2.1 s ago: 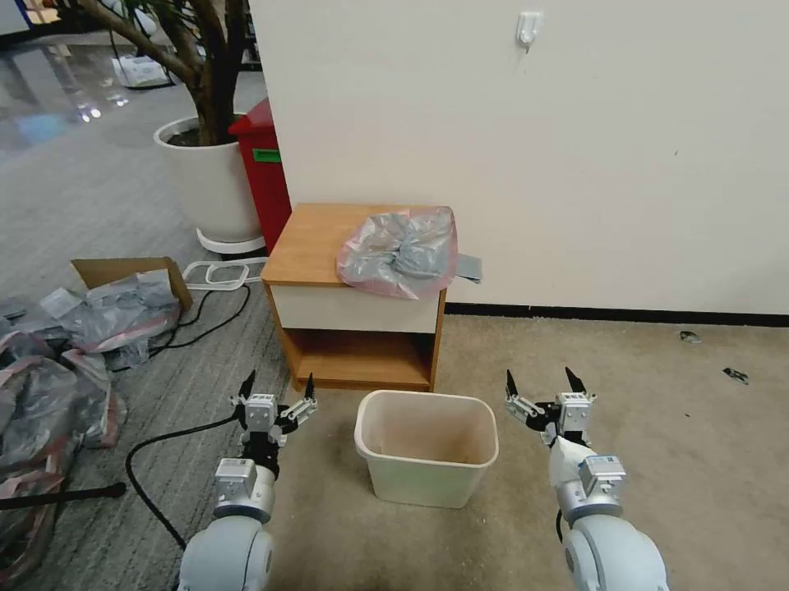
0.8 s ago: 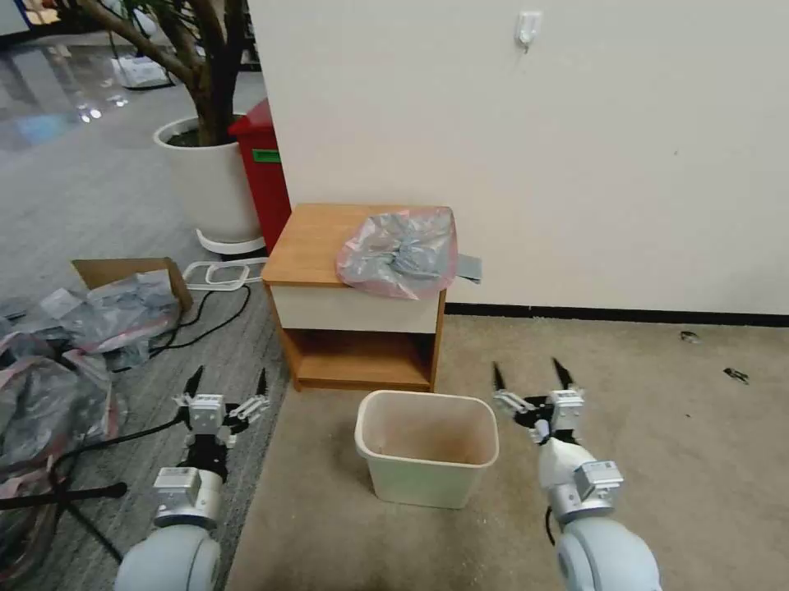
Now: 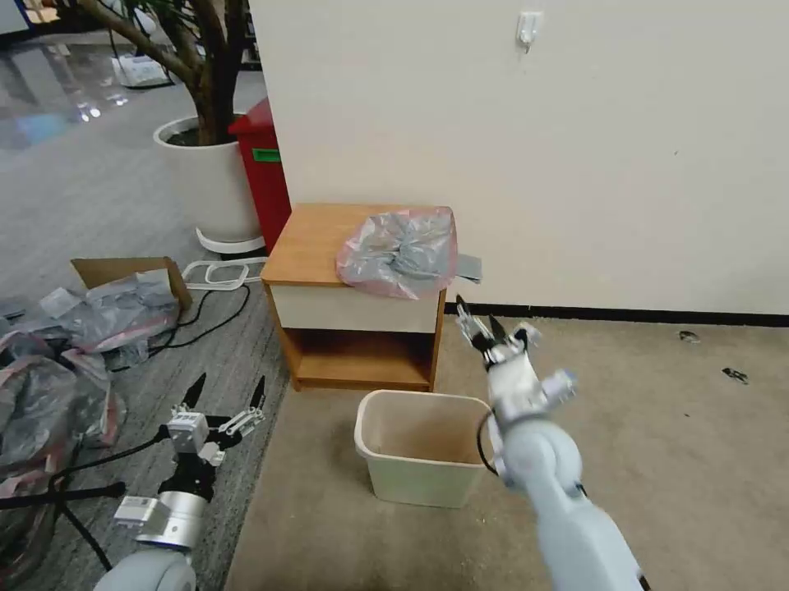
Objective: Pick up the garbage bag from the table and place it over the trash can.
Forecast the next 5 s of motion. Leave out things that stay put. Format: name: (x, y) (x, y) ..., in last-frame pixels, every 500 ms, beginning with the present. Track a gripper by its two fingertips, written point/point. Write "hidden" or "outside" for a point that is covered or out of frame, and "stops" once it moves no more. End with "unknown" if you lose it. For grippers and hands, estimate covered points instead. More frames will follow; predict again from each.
gray garbage bag with pink rim: (401, 252) (401, 252) (401, 252) (393, 265) (386, 277) (365, 337) (361, 438) (362, 432) (371, 428) stops
robot's left gripper: (206, 377)/(264, 379) (203, 394)/(260, 394) (207, 407)/(265, 406) (211, 411)/(268, 410) (206, 404)/(264, 404) (197, 396)/(258, 396) (199, 399)/(260, 398) (208, 401)/(268, 400) (235, 388)/(293, 394) (268, 352)/(330, 372) (324, 396)/(371, 396)
robot's right gripper: (490, 317)/(459, 296) (481, 291)/(466, 260) (466, 273)/(457, 253) (463, 261)/(461, 258) (464, 263)/(464, 263) (434, 347)/(434, 347) (430, 440)/(430, 440) (426, 425)/(426, 424) (474, 427)/(448, 413) (551, 399)/(500, 368) (556, 411)/(504, 378)

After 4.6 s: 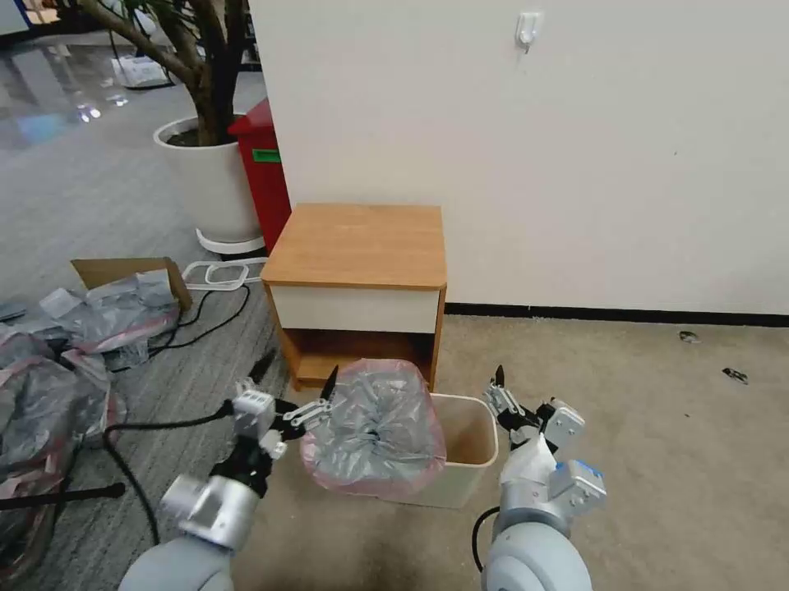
gray garbage bag with pink rim: (374, 428) (377, 429) (382, 429) (388, 428) (383, 426) (387, 427) (381, 421) (380, 426) (356, 408) stops
cream plastic trash can: (425, 447) (425, 447) (426, 447) (427, 447) (427, 447) (427, 447) (420, 446) (415, 447) (404, 424) stops
robot's left gripper: (276, 354)/(337, 370) (322, 397)/(369, 396) (345, 401)/(389, 399) (361, 405)/(404, 398) (327, 413)/(371, 405) (349, 413)/(385, 410) (355, 416)/(367, 415) (356, 414)/(360, 414) (330, 380)/(334, 381) (332, 375)/(336, 376) (334, 375)/(338, 376)
robot's right gripper: (552, 400)/(501, 368) (559, 413)/(507, 379) (577, 419)/(525, 381) (580, 417)/(528, 379) (572, 418)/(520, 381) (581, 421)/(528, 383) (583, 422)/(530, 383) (546, 392)/(490, 367) (445, 407)/(393, 405) (435, 408)/(386, 403) (412, 405)/(376, 402)

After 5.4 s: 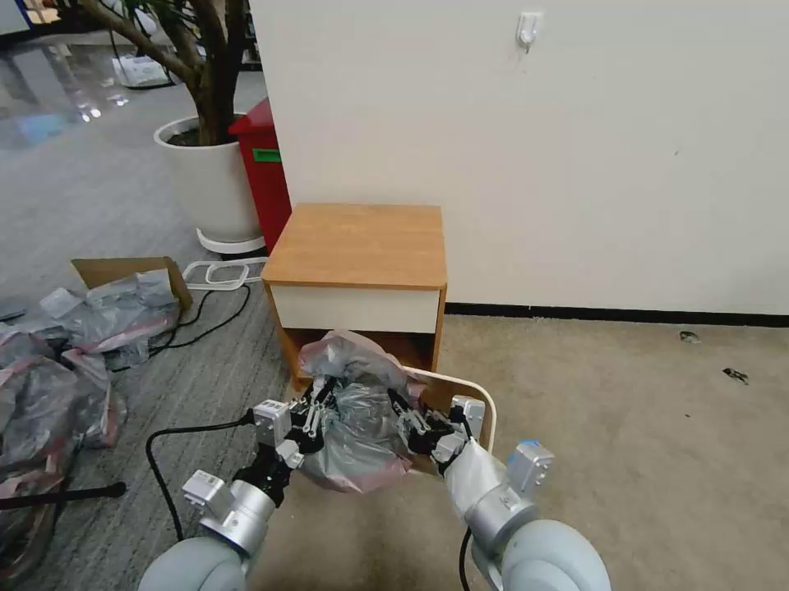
gray garbage bag with pink rim: (359, 411) (360, 405) (362, 399) (372, 394) (384, 389) (391, 392) (384, 381) (375, 374) (364, 365) (357, 359) (359, 361)
cream plastic trash can: (409, 424) (406, 418) (403, 412) (399, 408) (395, 403) (386, 399) (377, 385) (369, 377) (356, 368) (347, 362) (350, 364)
robot's left gripper: (331, 377)/(336, 378) (328, 373)/(332, 374) (325, 375)/(329, 376) (326, 379)/(330, 380) (317, 374)/(322, 375) (306, 366)/(310, 367) (293, 353)/(297, 352) (292, 356)/(295, 355) (281, 363)/(284, 361) (278, 365)/(281, 363) (286, 368)/(288, 367)
robot's right gripper: (406, 394)/(390, 392) (399, 394)/(399, 394) (401, 373)/(401, 373) (429, 350)/(429, 350) (468, 346)/(468, 345) (483, 351)/(483, 351) (481, 364)/(480, 364) (503, 357)/(483, 356) (553, 357)/(513, 332) (481, 367)/(465, 332) (445, 365)/(426, 340)

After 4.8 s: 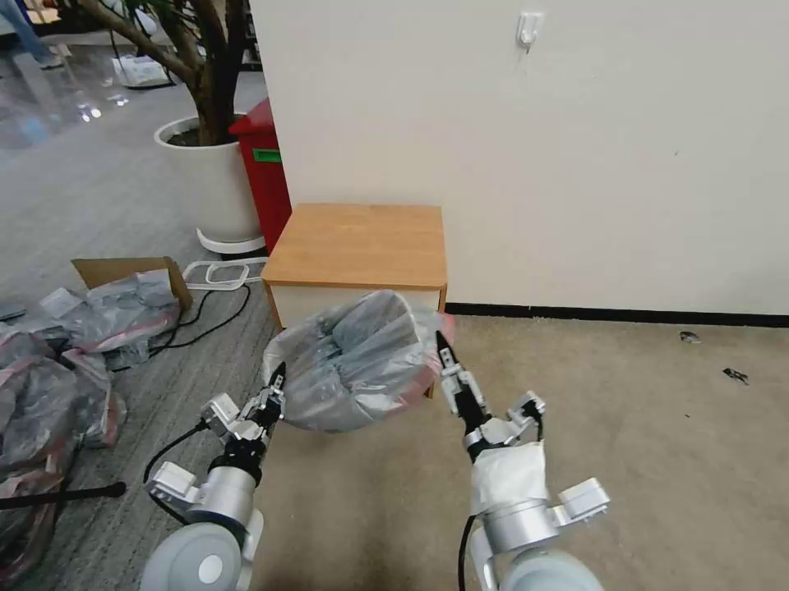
gray garbage bag with pink rim: (357, 361) (361, 362) (358, 360) (359, 355) (364, 354) (370, 357) (374, 363) (376, 369) (378, 374) (382, 378) (387, 381)
cream plastic trash can: (349, 364) (351, 364) (349, 363) (350, 358) (354, 358) (361, 361) (367, 367) (368, 372) (370, 377) (373, 381) (379, 383)
robot's left gripper: (282, 368)/(284, 366) (286, 369)/(289, 367) (284, 369)/(287, 367) (285, 366)/(287, 363) (287, 362)/(289, 360) (294, 365)/(295, 362) (307, 374)/(309, 372) (307, 371)/(308, 369) (305, 372)/(307, 370) (308, 376)/(310, 374) (313, 379)/(314, 377)
robot's right gripper: (456, 364)/(439, 336) (434, 358)/(418, 341) (431, 344)/(429, 342) (434, 346)/(434, 346) (450, 349)/(450, 349) (460, 352)/(459, 352) (504, 324)/(491, 316) (495, 349)/(475, 332) (472, 355)/(452, 341) (459, 345)/(448, 338) (458, 339)/(458, 339)

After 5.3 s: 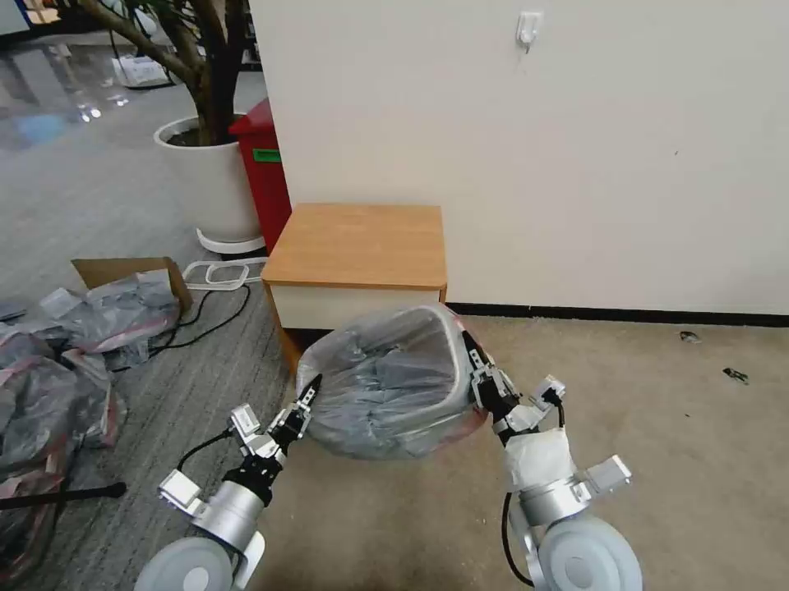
gray garbage bag with pink rim: (392, 382) (397, 385) (402, 388) (408, 392) (382, 392) (366, 419) (364, 429) (371, 434) (386, 444) (390, 450) (391, 453)
cream plastic trash can: (386, 384) (391, 386) (397, 388) (404, 393) (376, 394) (366, 421) (368, 431) (376, 437) (391, 447) (394, 452) (394, 455)
robot's left gripper: (319, 380)/(321, 379) (324, 381)/(326, 379) (330, 381)/(332, 379) (334, 382)/(335, 380) (310, 386)/(312, 384) (298, 396)/(302, 395) (315, 393)/(320, 394) (316, 397)/(321, 398) (332, 402)/(337, 403) (349, 408)/(353, 409) (324, 414)/(328, 414)
robot's right gripper: (465, 335)/(465, 335) (474, 344)/(474, 344) (487, 357)/(487, 357) (500, 359)/(500, 359) (524, 351)/(495, 347) (504, 316)/(453, 330) (396, 374)/(390, 388) (379, 416)/(379, 416) (374, 432)/(374, 433) (375, 434)/(375, 434) (384, 431)/(384, 431)

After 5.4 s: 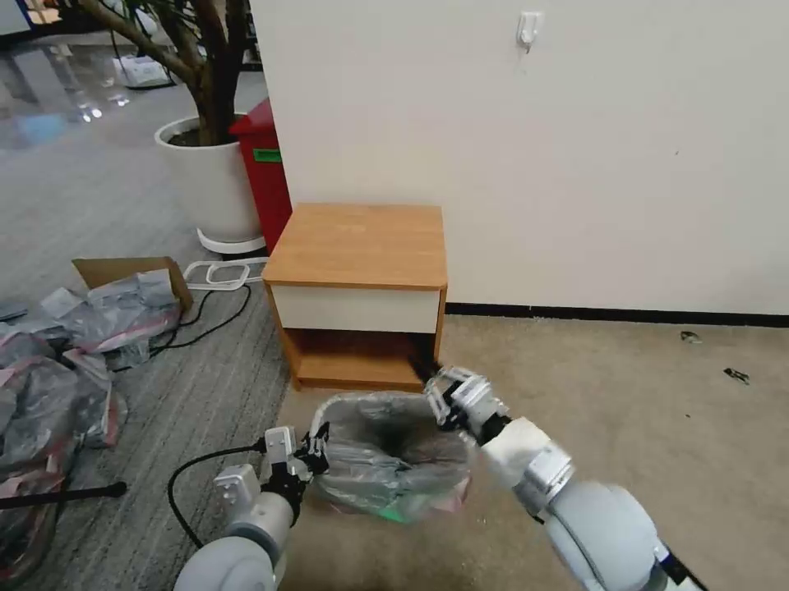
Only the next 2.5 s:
gray garbage bag with pink rim: (392, 456) (399, 461) (405, 466) stops
cream plastic trash can: (393, 458) (400, 463) (407, 468) stops
robot's left gripper: (324, 426)/(328, 425) (335, 443)/(338, 442) (329, 445)/(346, 442) (318, 434)/(362, 434) (279, 392)/(332, 401) (278, 393)/(331, 401)
robot's right gripper: (411, 353)/(407, 357) (461, 337)/(427, 356) (472, 348)/(419, 378) (505, 369)/(449, 378) (512, 389)/(456, 394) (512, 389)/(456, 394)

